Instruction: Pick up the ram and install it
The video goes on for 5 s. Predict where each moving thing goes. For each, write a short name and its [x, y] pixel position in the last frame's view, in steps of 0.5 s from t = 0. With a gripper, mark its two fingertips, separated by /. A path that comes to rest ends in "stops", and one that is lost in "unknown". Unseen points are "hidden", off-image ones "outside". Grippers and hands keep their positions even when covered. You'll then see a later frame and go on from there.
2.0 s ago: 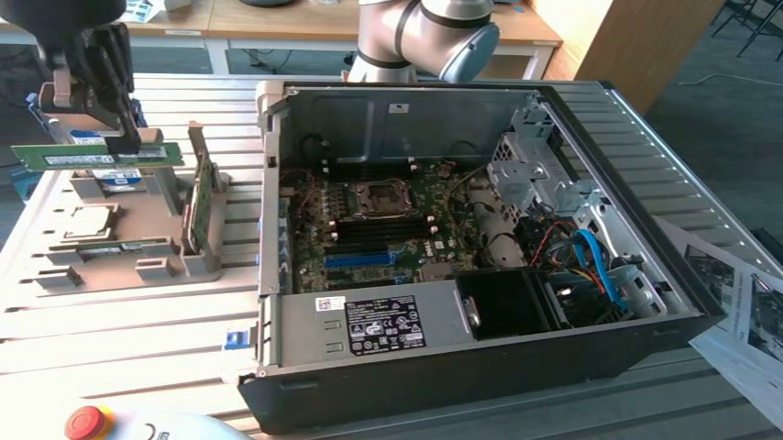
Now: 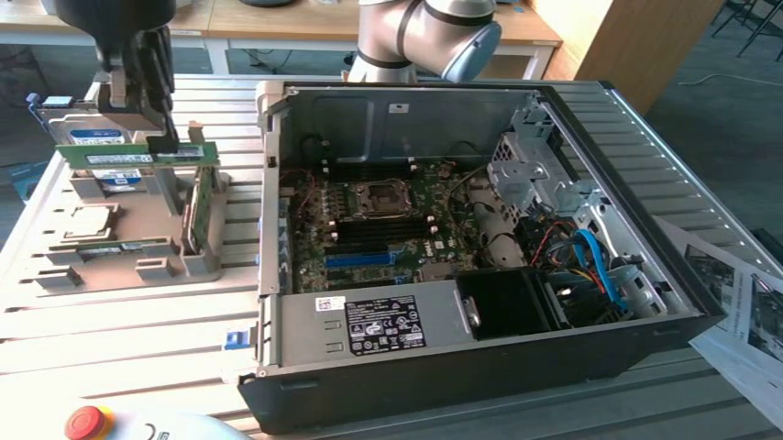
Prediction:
green RAM stick: [138, 155] [149, 155] [159, 155] [169, 154] [178, 154] [188, 154] [198, 154] [209, 153] [220, 153] [232, 153] [244, 153]
gripper: [164, 149]/[164, 151] [174, 149]/[173, 150] [183, 149]/[183, 150] [193, 149]/[192, 150] [202, 148]/[202, 150] [211, 148]/[211, 149] [221, 148]/[221, 149] [230, 148]/[230, 149] [242, 147]/[242, 149] [253, 147]/[253, 148] [265, 147]/[265, 148]

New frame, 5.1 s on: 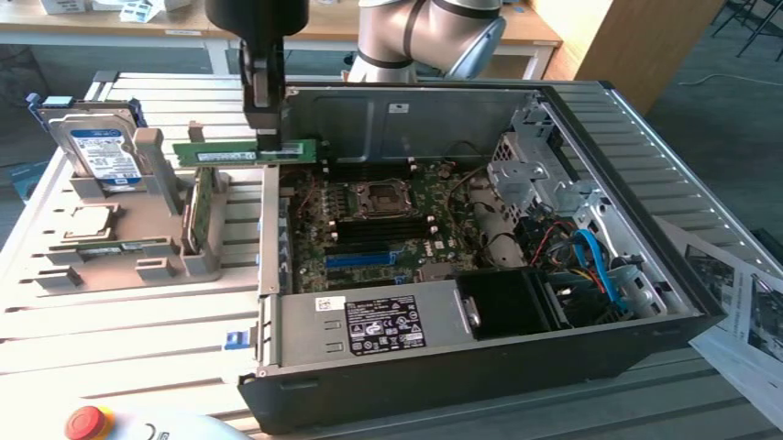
green RAM stick: [246, 153] [257, 153] [268, 153] [278, 152] [289, 152] [299, 152] [311, 152] [321, 152] [332, 152] [342, 152] [352, 152]
gripper: [267, 147]/[267, 148] [278, 147]/[278, 148] [289, 146]/[289, 148] [299, 146]/[299, 147] [310, 146]/[310, 147] [321, 146]/[321, 147] [331, 145]/[332, 146] [342, 145]/[342, 146] [352, 145]/[352, 146] [363, 145]/[363, 146] [373, 144]/[373, 145]

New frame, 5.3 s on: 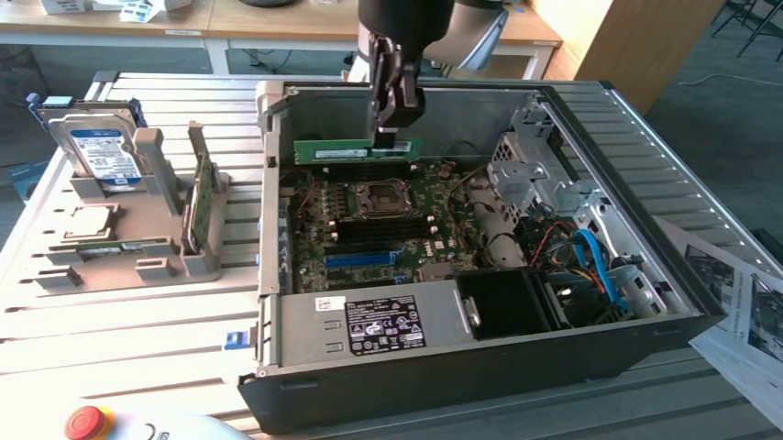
green RAM stick: [358, 152] [369, 151] [379, 150] [387, 150] [394, 150] [395, 150] [396, 149] [397, 147] [398, 143] [400, 139] [400, 135]
gripper: [379, 144]/[380, 145] [391, 144]/[391, 145] [402, 144]/[402, 145] [413, 144]/[413, 145] [417, 143]/[418, 145] [417, 143]/[418, 145] [418, 143]/[418, 144] [418, 140]/[419, 141] [420, 136]/[420, 137] [421, 131]/[421, 133] [421, 127]/[421, 128]

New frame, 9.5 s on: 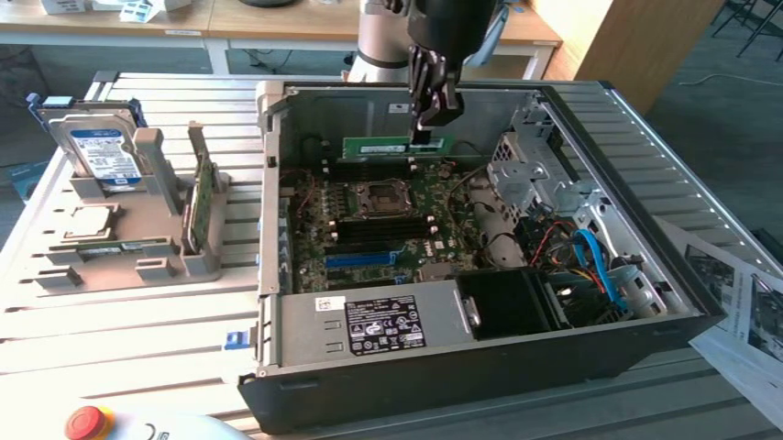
green RAM stick: [396, 147] [395, 150] [395, 154] [394, 158] [393, 162] [392, 166] [391, 171] [391, 175] [390, 180] [388, 185] [386, 188]
gripper: [416, 140]/[417, 141] [415, 145]/[416, 146] [414, 149]/[414, 150] [413, 153]/[414, 154] [412, 156]/[413, 157] [411, 161]/[411, 162] [409, 166]/[409, 167] [407, 171]/[408, 172] [405, 176]/[406, 177] [404, 180]/[404, 181] [402, 185]/[402, 186]

